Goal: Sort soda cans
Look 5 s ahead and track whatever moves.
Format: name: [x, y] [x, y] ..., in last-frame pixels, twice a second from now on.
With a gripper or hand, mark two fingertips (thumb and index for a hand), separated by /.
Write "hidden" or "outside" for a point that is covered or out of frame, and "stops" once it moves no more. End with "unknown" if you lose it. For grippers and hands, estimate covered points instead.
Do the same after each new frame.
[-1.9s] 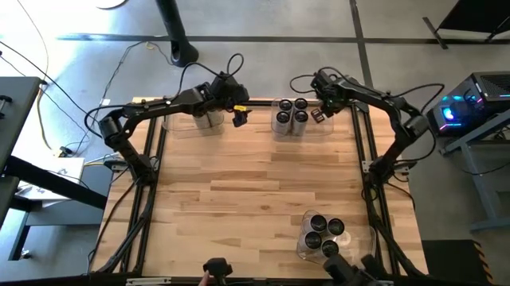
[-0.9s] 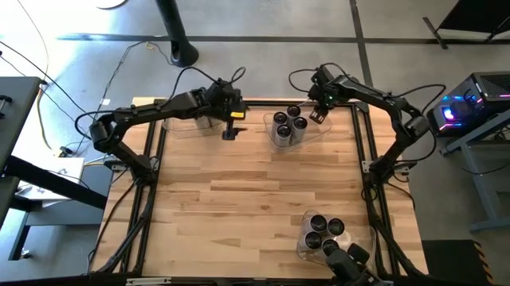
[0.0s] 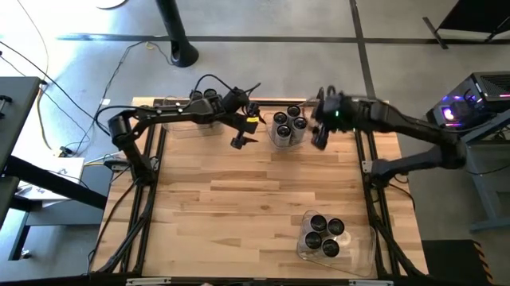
clear plastic bin: [297, 125] [297, 125] [298, 124] [300, 124] [300, 124] [299, 124] [296, 125] [290, 124] [283, 123] [277, 122] [277, 122]
silver soda can: [292, 118] [292, 118] [293, 117] [295, 117] [295, 117] [294, 117] [289, 118] [283, 119] [276, 119] [270, 120] [270, 119]
silver soda can: [298, 130] [298, 130] [299, 130] [300, 130] [300, 130] [300, 130] [298, 130] [294, 127] [289, 123] [285, 121] [285, 120]
hand on the left: outside [222, 284]/[213, 280] [222, 284]/[214, 281] [222, 284]/[214, 281] [237, 284]/[247, 274] [236, 284]/[244, 279] outside outside outside outside outside
robot's left gripper: [265, 124]/[258, 141] [267, 127]/[261, 142] [268, 128]/[262, 141] [268, 128]/[263, 140] [269, 120]/[265, 132] [267, 123]/[264, 134] [264, 132]/[262, 138] [265, 144]/[264, 146] [268, 151]/[268, 151] [265, 143]/[264, 144] [263, 141]/[263, 144]
robot's right gripper: [306, 127]/[311, 117] [302, 174]/[307, 163] [297, 184]/[302, 174] [294, 188]/[299, 177] [294, 188]/[299, 178] [294, 188]/[299, 177] [293, 189]/[298, 179] [290, 196]/[294, 185] [290, 202]/[294, 191] stops

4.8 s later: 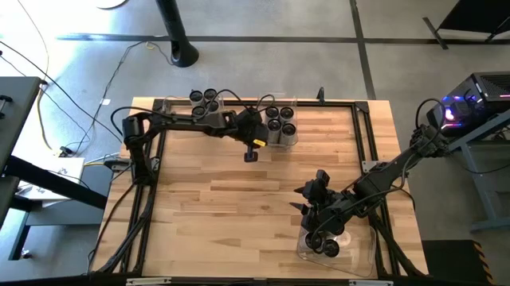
robot's left gripper: [264, 142]/[264, 143] [259, 133]/[259, 142] [245, 128]/[245, 140] [237, 141]/[236, 153] [229, 130]/[232, 141] [202, 142]/[206, 151] [197, 153]/[201, 161] [204, 139]/[209, 148] [220, 129]/[223, 139] [223, 120]/[226, 127] [226, 127]/[227, 128]
robot's right gripper: [290, 203]/[294, 192] [290, 203]/[294, 192] [293, 212]/[296, 200] [309, 249]/[311, 241] [326, 220]/[331, 214] [279, 183]/[281, 175] [245, 202]/[243, 195] [255, 194]/[255, 187] [261, 193]/[262, 186] stops

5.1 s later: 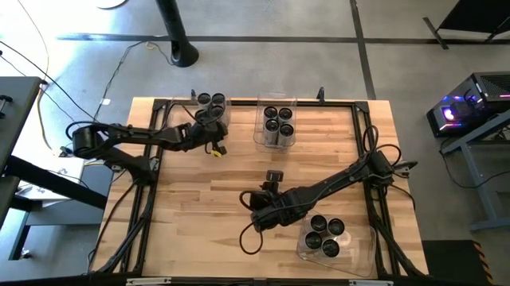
clear plastic bin: [276, 122] [276, 122] [276, 122] [276, 122] [276, 122] [277, 122] [278, 122] [281, 123] [286, 123] stops
clear plastic bin: [199, 118] [215, 128] [219, 131] [220, 132] [220, 132] [222, 129] [227, 125] [236, 125] [241, 125] stops
silver soda can: [271, 132] [271, 132] [271, 132] [271, 132] [271, 132] [273, 133] [274, 133] [279, 134] [286, 134] stops
silver soda can: [269, 119] [269, 119] [269, 119] [269, 119] [269, 119] [271, 120] [272, 120] [275, 121] [280, 122] stops
silver soda can: [285, 136] [285, 136] [285, 136] [285, 136] [285, 136] [287, 136] [288, 136] [294, 136] [301, 135] stops
silver soda can: [284, 121] [284, 121] [284, 121] [284, 121] [284, 121] [285, 121] [286, 121] [289, 121] [295, 121] stops
silver soda can: [206, 106] [223, 122] [228, 127] [229, 129] [229, 129] [231, 127] [236, 123] [244, 123] [249, 123] stops
silver soda can: [220, 106] [235, 128] [240, 134] [241, 136] [241, 136] [242, 135] [243, 134] [249, 134] [255, 134] stops
silver soda can: [204, 121] [213, 135] [218, 139] [220, 139] [220, 139] [221, 137] [224, 130] [231, 126] [236, 127] stops
silver soda can: [218, 118] [228, 137] [231, 144] [232, 146] [232, 146] [231, 144] [230, 139] [235, 138] [242, 139] stops
robot's left gripper: [227, 129]/[227, 130] [229, 153]/[229, 154] [230, 161]/[230, 166] [209, 150]/[212, 158] [191, 144]/[192, 145] [195, 130]/[195, 130] [201, 113]/[201, 113] [214, 107]/[214, 107] [208, 100]/[208, 100] [210, 117]/[210, 117] [224, 151]/[224, 151]
robot's right gripper: [259, 193]/[260, 186] [255, 196]/[255, 189] [254, 198]/[254, 191] [254, 198]/[254, 191] [253, 198]/[254, 191] [253, 197]/[254, 190] [253, 197]/[254, 190] [267, 185]/[269, 178] [294, 204]/[297, 197] [338, 257]/[342, 252] outside

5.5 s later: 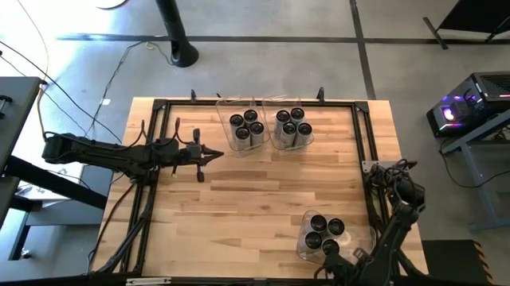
silver soda can with red mark: [327, 248] [331, 250] [343, 241] [343, 241] [343, 242] [342, 242] [342, 242] [342, 242] [339, 243] [336, 243] [334, 243]
robot's right gripper: [343, 276]/[343, 276] [340, 274]/[340, 274] [336, 270]/[336, 270] [349, 249]/[351, 242] [344, 245]/[345, 229] [347, 243]/[348, 226] [356, 252]/[357, 235] [354, 247]/[352, 231] [352, 249]/[350, 233] [350, 249]/[350, 232] [343, 248]/[345, 231]

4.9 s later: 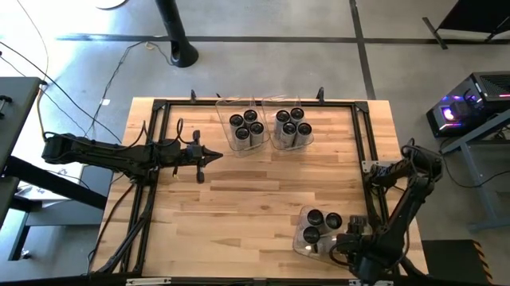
silver soda can with red mark: [334, 243] [334, 243] [334, 243] [333, 242] [330, 239] [330, 236] [328, 228] [320, 219] [312, 210] [305, 206] [292, 200]
robot's left gripper: [223, 155]/[223, 155] [223, 155]/[223, 155] [223, 155]/[223, 155] [223, 155]/[223, 155] [224, 157]/[224, 157] [227, 175]/[226, 177] [283, 184]/[280, 191] [310, 204]/[295, 226] [321, 203]/[307, 227] [318, 207]/[309, 222] [300, 198]/[292, 212]
robot's right gripper: [345, 249]/[346, 231] [341, 246]/[343, 228] [340, 247]/[340, 230] [342, 255]/[343, 241] [339, 252]/[342, 237] [323, 244]/[328, 228] [319, 236]/[325, 220] [309, 221]/[316, 208] [302, 213]/[310, 200] [300, 216]/[311, 200] [306, 225]/[314, 203]

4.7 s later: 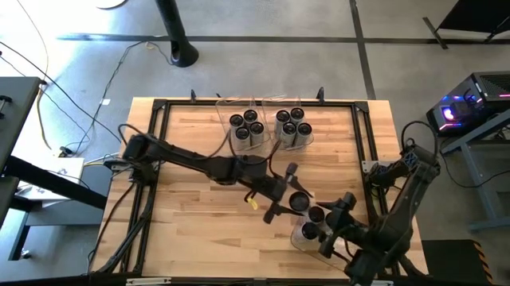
silver soda can with red mark: [302, 204] [286, 198] [260, 183] [245, 178] [241, 181] [237, 184] [235, 185] [234, 186] [234, 186] [237, 190] [238, 189]
robot's left gripper: [313, 198]/[305, 214] [294, 188]/[289, 202] [267, 167]/[265, 182] [247, 176]/[246, 189] [246, 178]/[246, 193] [246, 178]/[245, 194] [239, 175]/[236, 191] [221, 170]/[219, 186] [223, 178]/[223, 193] [229, 176]/[229, 191] [229, 174]/[230, 189]
robot's right gripper: [306, 220]/[315, 203] [293, 221]/[301, 199] [275, 199]/[285, 181] [245, 209]/[249, 188] [239, 207]/[243, 187] [239, 204]/[242, 184] [231, 188]/[234, 170] [229, 186]/[232, 169] [230, 184]/[232, 167] [228, 189]/[230, 172] [233, 190]/[234, 172]

